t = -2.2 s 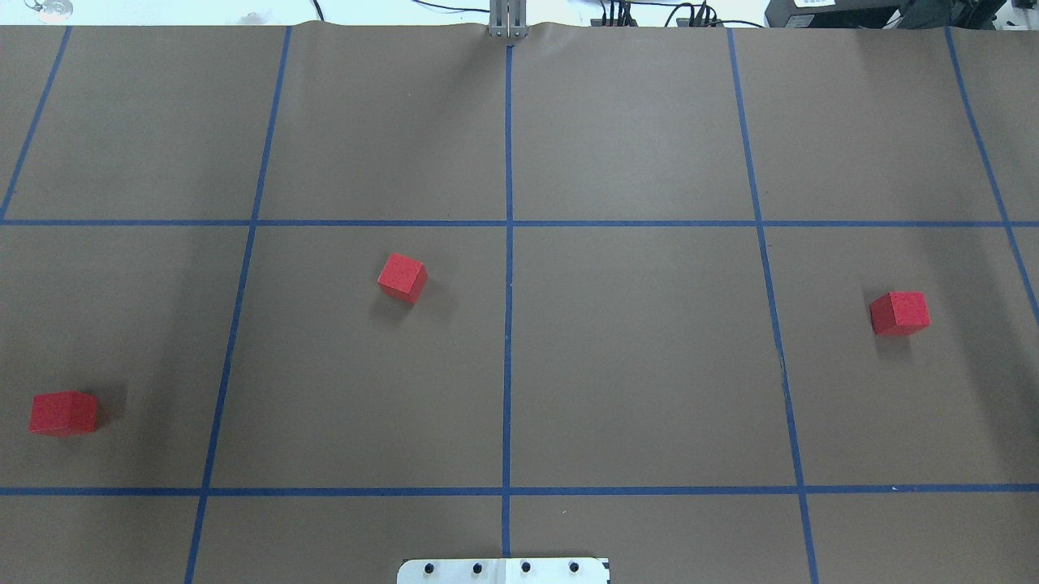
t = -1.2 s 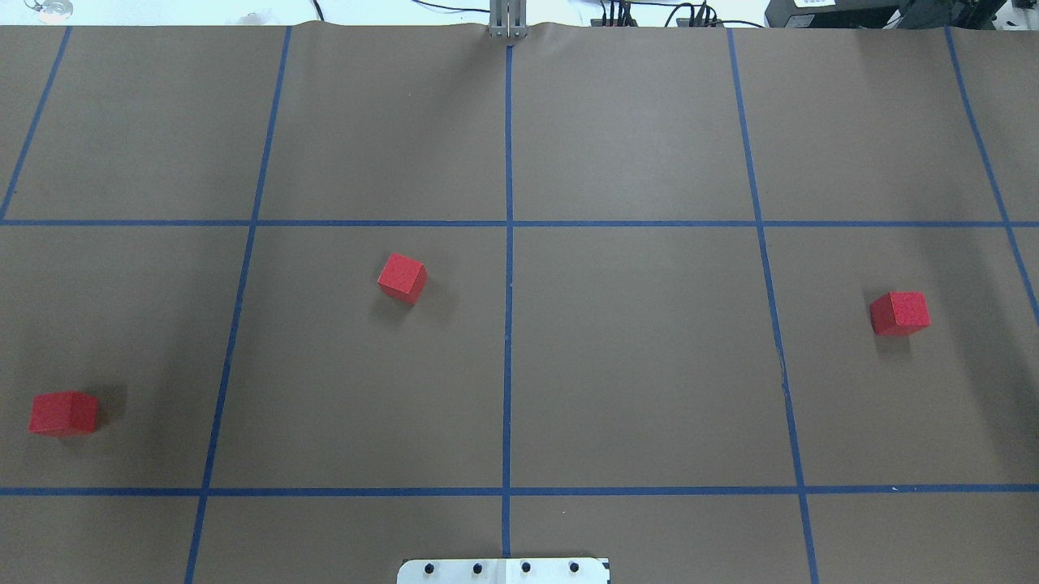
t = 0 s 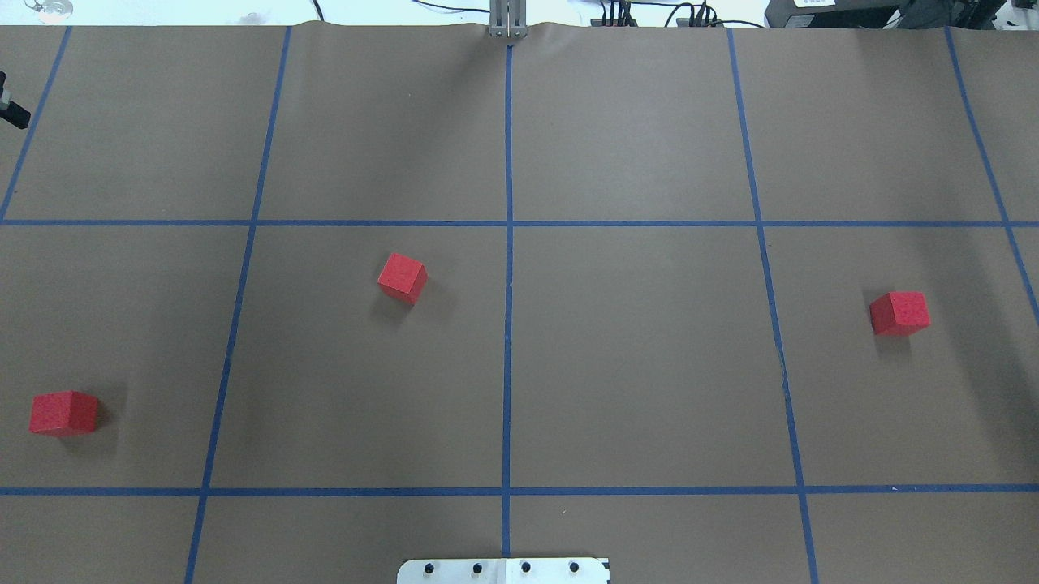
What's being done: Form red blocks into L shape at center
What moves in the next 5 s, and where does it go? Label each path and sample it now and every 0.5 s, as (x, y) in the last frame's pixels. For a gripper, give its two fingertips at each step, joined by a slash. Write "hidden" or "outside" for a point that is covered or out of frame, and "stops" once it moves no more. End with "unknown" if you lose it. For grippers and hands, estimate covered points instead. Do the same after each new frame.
robot's left gripper: outside/(24, 123) (30, 184)/(100, 171) outside/(55, 281) outside/(30, 347) (16, 395)/(88, 385) (18, 399)/(89, 397) (16, 400)/(85, 400) (20, 401)/(86, 400) stops

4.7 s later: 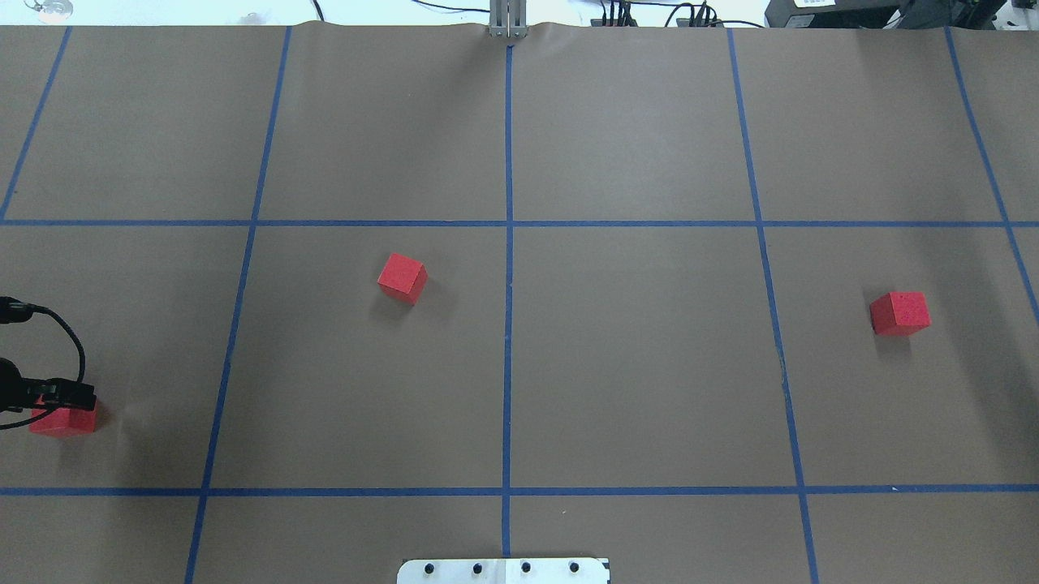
red block: (65, 414) (65, 414) (68, 408) (141, 369) (233, 321) (328, 297) (424, 288) (511, 280) (520, 273) (526, 268) (529, 264)
robot's left gripper: (23, 403)/(89, 402) (26, 406)/(89, 406) (46, 404)/(86, 404) (126, 325)/(167, 322) (219, 293)/(259, 294) (306, 278)/(347, 281) (438, 268)/(478, 271) (492, 273)/(529, 273) (500, 269)/(535, 269) (511, 261)/(545, 262) (510, 257)/(546, 258)

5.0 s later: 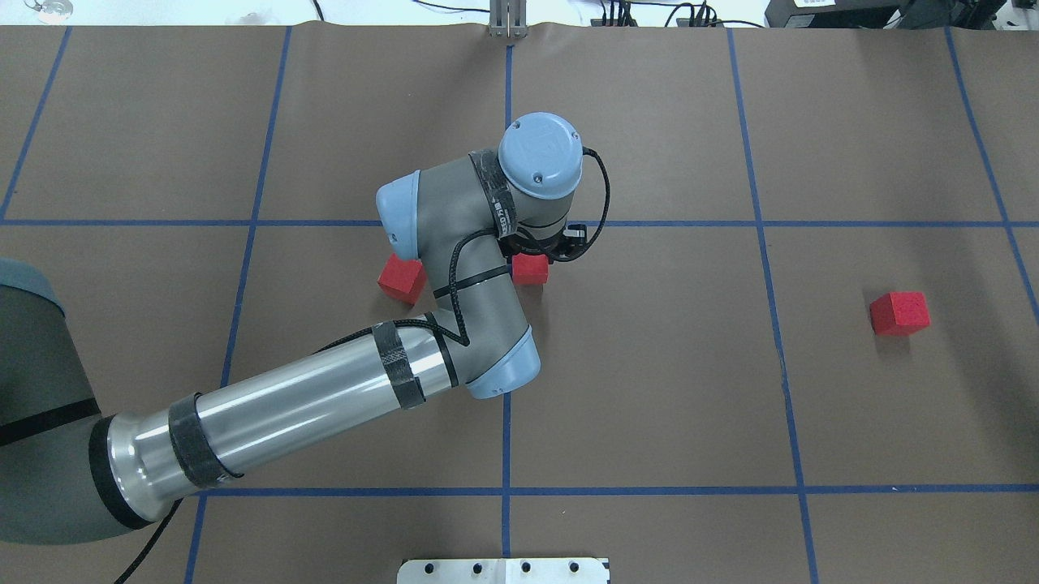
red block: (899, 313) (899, 313) (899, 313) (899, 313) (899, 313) (899, 313) (899, 313) (899, 313) (899, 313) (893, 309) (863, 301)
robot's left gripper: (511, 257)/(545, 257) (502, 255)/(550, 256) (488, 205)/(551, 202) (455, 167)/(521, 160) (447, 161)/(514, 153) (444, 156)/(512, 148) (441, 152)/(509, 143) (441, 151)/(509, 143) (440, 152)/(507, 143) (437, 149)/(505, 140) (351, 187)/(417, 184)
robot's right gripper: outside outside outside (998, 201)/outside (929, 245)/(985, 242) (893, 280)/(948, 272) (880, 297)/(933, 288) (879, 307)/(933, 298) (879, 312)/(929, 304) (882, 317)/(913, 311) (866, 291)/(898, 285)

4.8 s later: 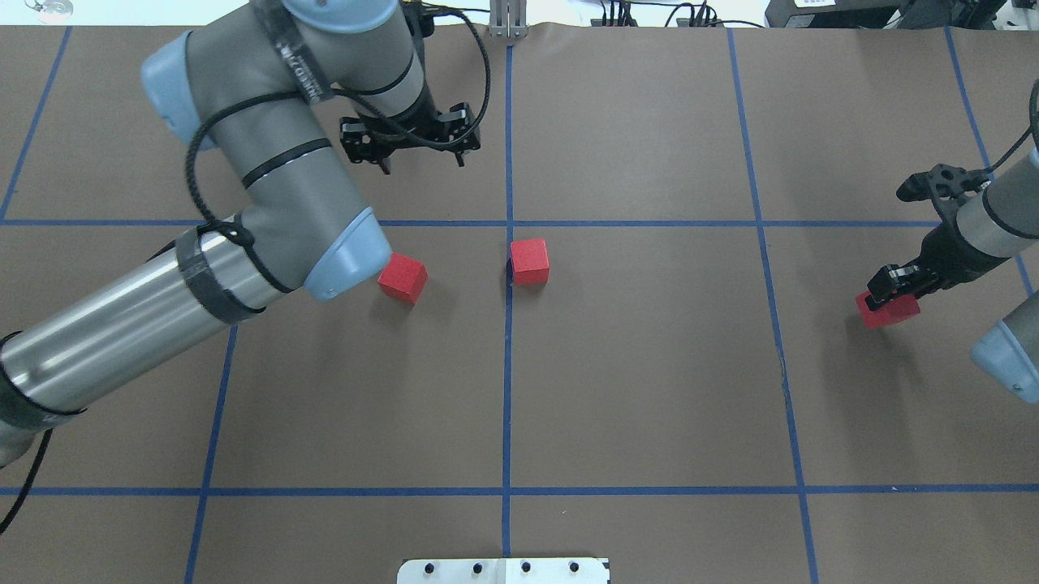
red block: (888, 305) (817, 295) (745, 284) (656, 297) (561, 325) (532, 321) (534, 301) (534, 283) (529, 275) stops
robot's left gripper: (394, 165)/(461, 159) (315, 213)/(380, 213) (316, 222)/(381, 222) (324, 218)/(388, 218) (324, 215)/(387, 216) (319, 209)/(383, 210) stops
robot's right gripper: (871, 306)/(902, 300) (844, 252)/(880, 248) (745, 247)/(785, 245) (630, 314)/(670, 310) (541, 325)/(578, 322) (513, 320)/(549, 317) (515, 302)/(550, 302) (522, 278)/(556, 279) (509, 272)/(543, 273) stops

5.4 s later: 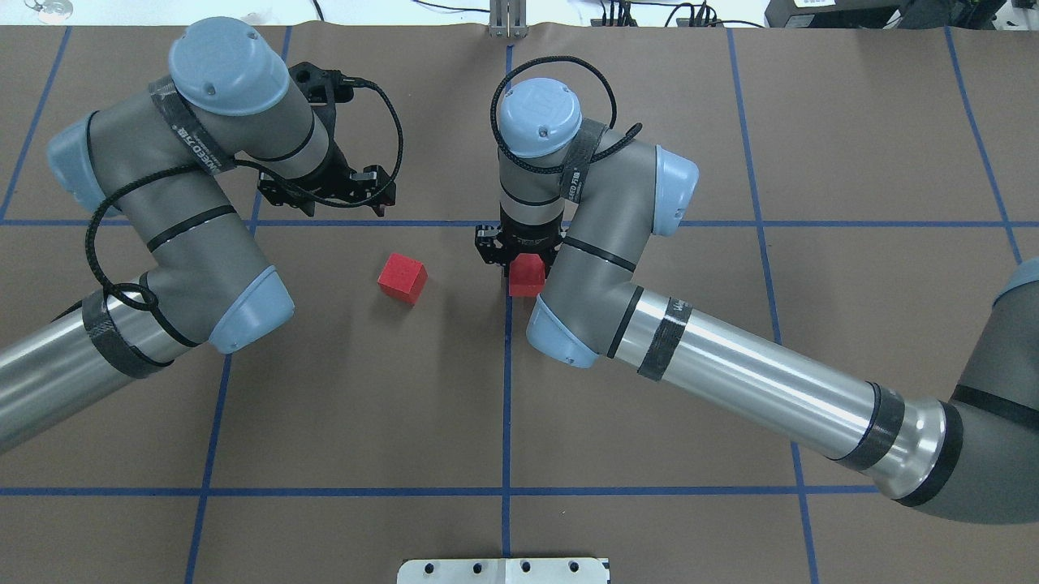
robot's left gripper: (315, 208)/(378, 209) (314, 209)/(378, 210) (315, 209)/(379, 210) (316, 209)/(379, 210) (317, 209)/(380, 210) (316, 209)/(380, 210) (318, 211)/(382, 210) (333, 234)/(397, 229) (359, 264)/(420, 261) (358, 257)/(417, 270) (362, 261)/(420, 277)
robot's right gripper: (510, 272)/(544, 273) (512, 272)/(547, 273) (514, 273)/(548, 274) (515, 271)/(549, 272) (516, 269)/(550, 271) (510, 268)/(555, 270) (505, 246)/(562, 250) (537, 199)/(601, 208) (609, 171)/(672, 178) (630, 167)/(693, 173) (638, 169)/(701, 173)

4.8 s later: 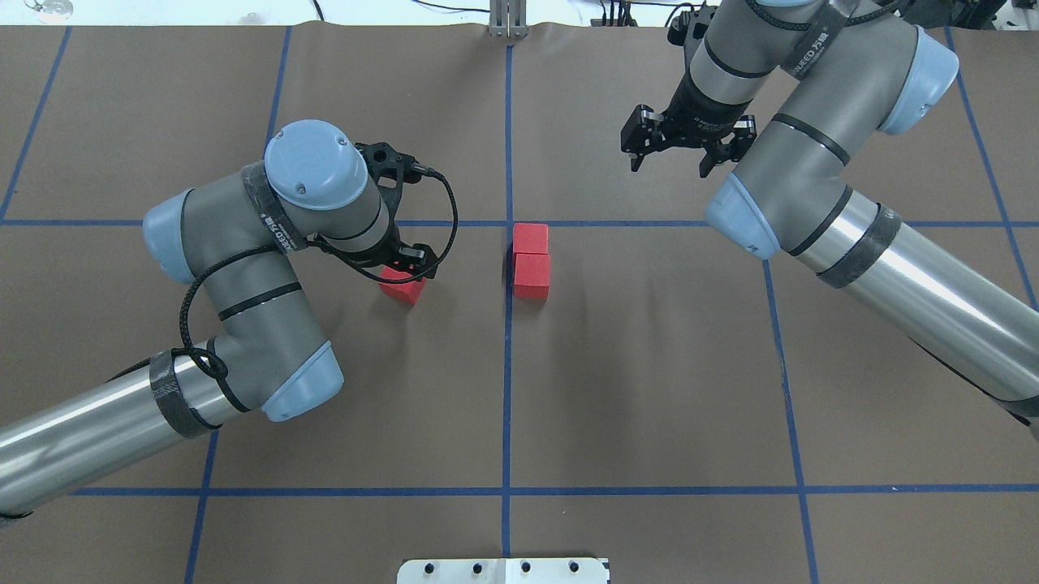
red block: (403, 277) (403, 277) (400, 273) (395, 265) (393, 254) (408, 227) (435, 210) (463, 217) (474, 237) (484, 243) (495, 249)
robot's left gripper: (360, 258)/(418, 274) (370, 268)/(426, 284) (378, 271)/(431, 285) (390, 272)/(423, 278) (374, 256)/(409, 248) (388, 229)/(418, 210) (425, 218)/(443, 188) (454, 233)/(466, 204) (468, 250)/(476, 220) (484, 254)/(491, 225) (489, 262)/(497, 233)
robot's right gripper: (635, 167)/(698, 172) (643, 169)/(705, 174) (647, 168)/(709, 173) (650, 168)/(712, 173) (657, 173)/(720, 178) (662, 176)/(724, 181) (666, 178)/(727, 183) (671, 182)/(732, 186) stops

